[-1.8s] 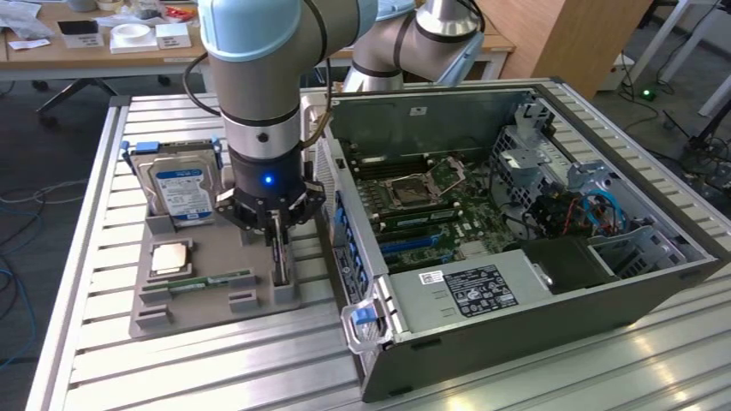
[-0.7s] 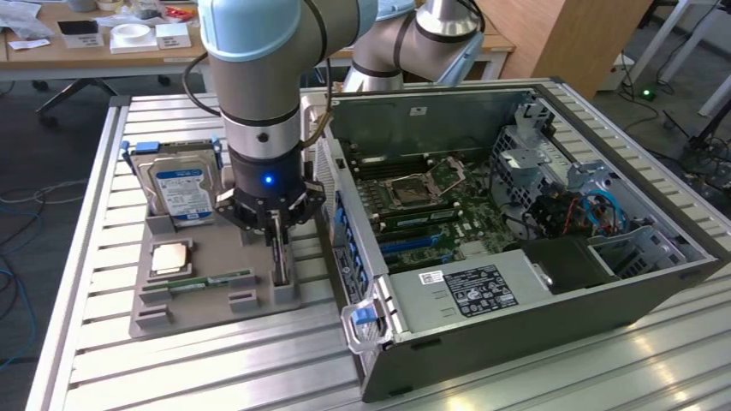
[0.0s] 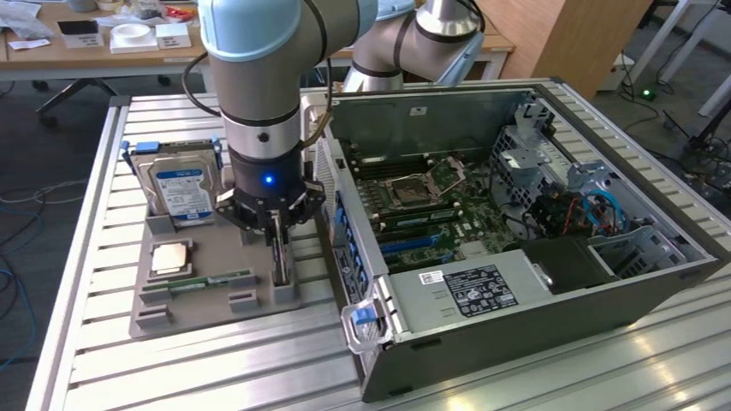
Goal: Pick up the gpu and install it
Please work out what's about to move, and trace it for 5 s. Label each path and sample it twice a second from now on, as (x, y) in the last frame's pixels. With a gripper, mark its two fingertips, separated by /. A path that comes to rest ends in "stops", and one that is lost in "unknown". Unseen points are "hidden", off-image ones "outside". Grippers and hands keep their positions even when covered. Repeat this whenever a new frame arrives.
graphics card: (278, 243) (278, 240) (277, 235) (276, 224) (275, 214) (274, 203) (272, 190) (271, 178) (269, 164) (269, 152) (269, 146)
gripper: (283, 242)/(271, 243) (283, 240)/(271, 241) (282, 232)/(270, 233) (282, 222)/(268, 223) (281, 210)/(267, 211) (280, 197)/(265, 199) (278, 184)/(264, 186) (277, 170)/(262, 171) (276, 155)/(260, 156) (275, 139)/(259, 140) (274, 123)/(257, 124)

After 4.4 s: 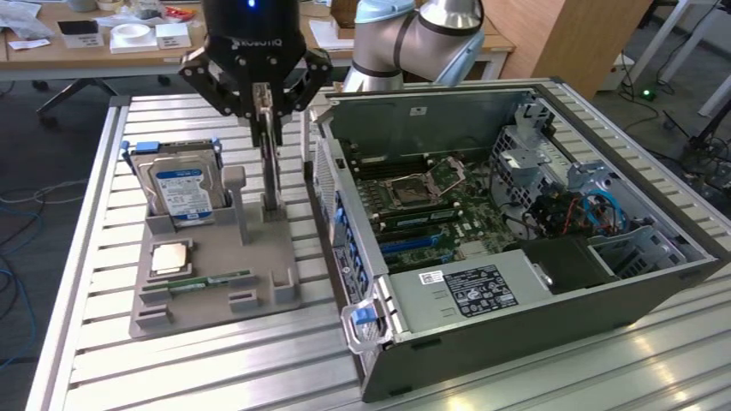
graphics card: (268, 153) (269, 147) (270, 142) (270, 136) (271, 130) (282, 128) (296, 127) (314, 125) (331, 124) (348, 122) (365, 121)
gripper: (275, 142)/(259, 143) (274, 126)/(257, 127) (274, 120)/(257, 121) (274, 120)/(257, 121) (278, 119)/(261, 120) (290, 118)/(273, 119) (303, 117)/(287, 118) (319, 116)/(303, 117) (336, 114)/(320, 115) (352, 113)/(336, 114) (367, 111)/(352, 112)

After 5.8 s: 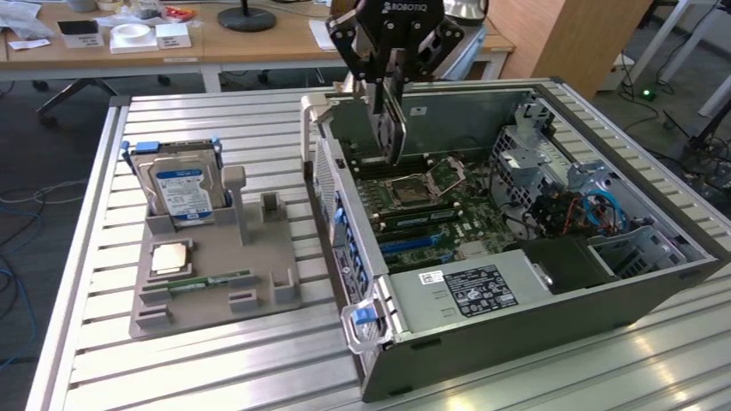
graphics card: (388, 120) (405, 118) (421, 117) (437, 115) (453, 115) (470, 113) (488, 112) (497, 110) (504, 108) (508, 107) (512, 106)
gripper: (390, 109)/(376, 110) (406, 107)/(392, 108) (421, 105)/(408, 106) (438, 104)/(424, 104) (453, 102)/(440, 102) (469, 100)/(456, 101) (489, 98)/(477, 98) (500, 96)/(488, 97) (509, 95)/(497, 95) (519, 93)/(508, 94) (522, 93)/(510, 93)

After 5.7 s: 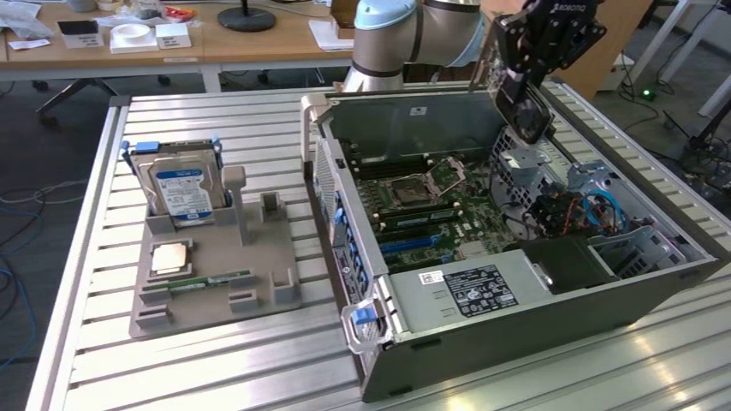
gripper: (525, 95)/(513, 95) (528, 97)/(517, 98) (528, 100)/(516, 100) (525, 106)/(514, 106) stops

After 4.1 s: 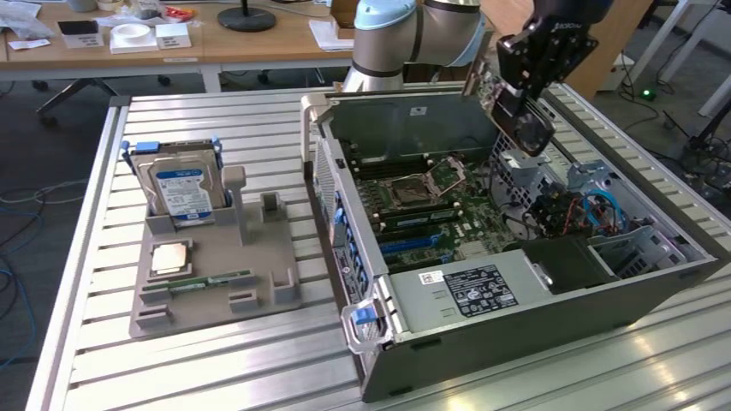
graphics card: (513, 114) (511, 113) (509, 113) (507, 113) (504, 113) (502, 113) (500, 113) (499, 114) stops

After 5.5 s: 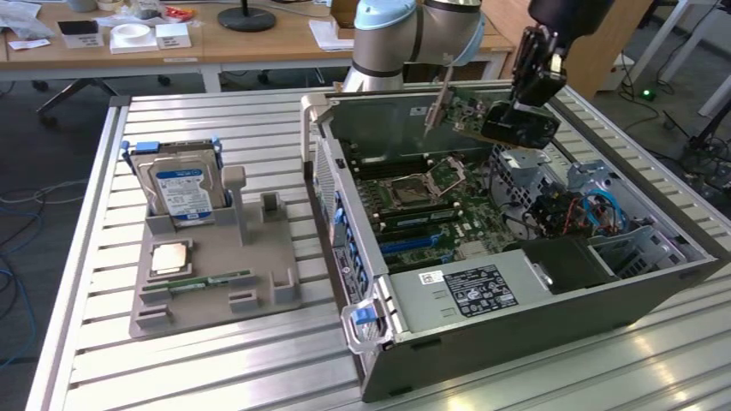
graphics card: (493, 118) (493, 119) (492, 121) (491, 123) (491, 124) (490, 126) (486, 131) (482, 135) (477, 140) (473, 145) (471, 148)
gripper: (509, 114)/(510, 122) (508, 116)/(511, 124) (507, 118)/(511, 125) (507, 119)/(511, 127) (506, 120)/(511, 128) (505, 121)/(512, 128) (501, 122)/(507, 130) (496, 127)/(502, 134) (492, 132)/(498, 140) (489, 138)/(495, 146) (486, 143)/(491, 151)

